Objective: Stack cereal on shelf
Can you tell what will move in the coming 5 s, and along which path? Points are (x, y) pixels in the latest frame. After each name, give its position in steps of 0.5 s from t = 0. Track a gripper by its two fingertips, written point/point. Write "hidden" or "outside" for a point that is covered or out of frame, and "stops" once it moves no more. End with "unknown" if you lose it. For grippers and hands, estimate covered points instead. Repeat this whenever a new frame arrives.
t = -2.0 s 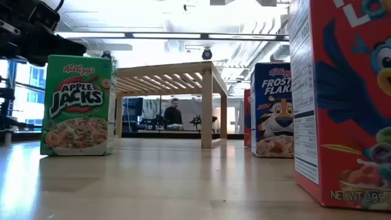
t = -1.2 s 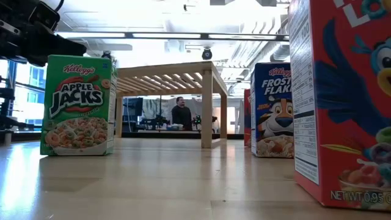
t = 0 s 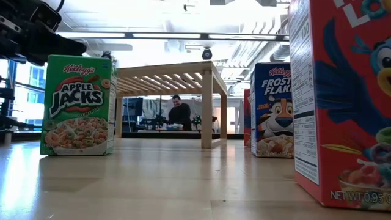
red Froot Loops box: (261, 118) (261, 118) (261, 118) (261, 118) (261, 118) (261, 118) (261, 118) (261, 106) (241, 28) (204, 39) (189, 49)
robot's left gripper: (85, 48)/(84, 48) (86, 31)/(86, 31) (89, 26)/(89, 26) (91, 20)/(91, 20) (95, 36)/(95, 36) (95, 40)/(95, 40) (92, 38)/(92, 38) (92, 40)/(92, 40) stops
robot's right gripper: (296, 72)/(296, 72) (296, 72)/(296, 72) (300, 37)/(300, 37) (287, 30)/(287, 30) (254, 61)/(258, 71) (254, 91)/(264, 95) (259, 111)/(267, 112) (261, 94)/(265, 97) (240, 21)/(244, 25) (198, 27)/(201, 31) (192, 53)/(195, 55)

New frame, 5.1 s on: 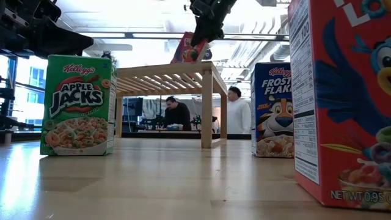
red Froot Loops box: (189, 51) (185, 55) (183, 56) (182, 57) (174, 59) (173, 60) (174, 60) (173, 61) (169, 61) stops
robot's right gripper: (192, 52)/(195, 55) (186, 59)/(189, 61) (184, 58)/(188, 60) (177, 53)/(183, 55) (170, 44)/(176, 47) (176, 35)/(180, 36) (194, 60)/(194, 60) (185, 83)/(185, 83) (178, 78)/(178, 78) (222, 71)/(222, 71) (261, 75)/(263, 76)

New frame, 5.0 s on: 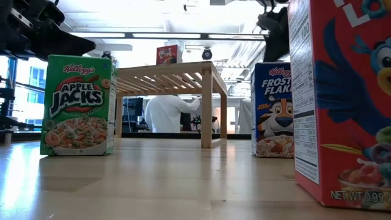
green Apple Jacks box: hidden hidden hidden hidden (241, 52) (215, 50) (202, 53) (194, 57) (189, 60) stops
robot's right gripper: (261, 75)/(263, 76) (268, 98)/(279, 98) (265, 113)/(276, 113) (265, 113)/(271, 114) (245, 58)/(250, 61) (215, 43)/(218, 47) (198, 54)/(201, 57) (191, 54)/(197, 57) (213, 42)/(215, 45) (205, 73)/(205, 73) (196, 77)/(196, 77)

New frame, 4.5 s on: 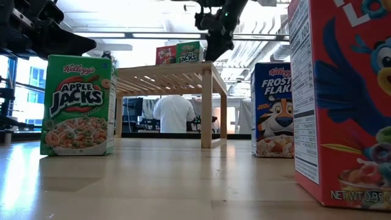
red Froot Loops box: (169, 61) (167, 61) (166, 61) (163, 61) (161, 61) stops
green Apple Jacks box: (189, 60) (189, 60) (188, 60) (186, 61) (183, 61) stops
blue Frosted Flakes box: (279, 110) (279, 110) (279, 110) (279, 110) (279, 110) (279, 110) (279, 110) (279, 110) (279, 110) (259, 75) (239, 40)
robot's right gripper: (205, 73)/(205, 73) (196, 77)/(196, 77) (196, 77)/(196, 77) (196, 77)/(196, 77) (195, 82)/(195, 82) (195, 80)/(195, 80) (224, 56)/(224, 56) (264, 47)/(262, 58) (278, 79)/(272, 88) (271, 103)/(268, 107) (247, 42)/(245, 51)

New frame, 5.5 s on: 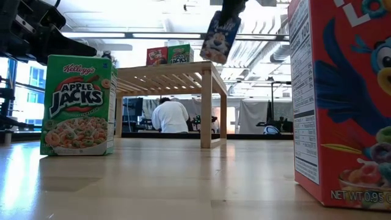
blue Frosted Flakes box: (221, 37) (216, 50) (214, 59) (213, 61) (213, 61) (208, 61) (202, 61) stops
robot's left gripper: (95, 53)/(95, 52) (96, 52)/(95, 52) (95, 52)/(95, 52) (95, 52)/(95, 52) (95, 52)/(95, 52) (96, 52)/(96, 52) (96, 53)/(96, 53) (96, 53)/(96, 53) (95, 50)/(95, 50) (98, 36)/(98, 36) (89, 49)/(89, 49)
robot's right gripper: (219, 35)/(220, 38) (216, 51)/(218, 55) (210, 56)/(214, 59) (208, 34)/(211, 36) (232, 61)/(232, 61) (221, 73)/(221, 73) (215, 71)/(215, 71) (218, 60)/(218, 60) (221, 48)/(221, 48) (230, 50)/(230, 50) (234, 49)/(234, 49)

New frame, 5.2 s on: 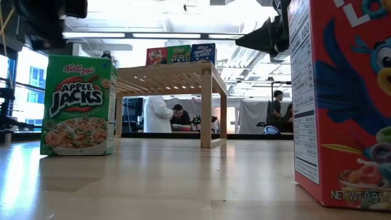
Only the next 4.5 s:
robot's left gripper: (61, 47)/(61, 47) outside outside outside outside outside outside outside outside outside

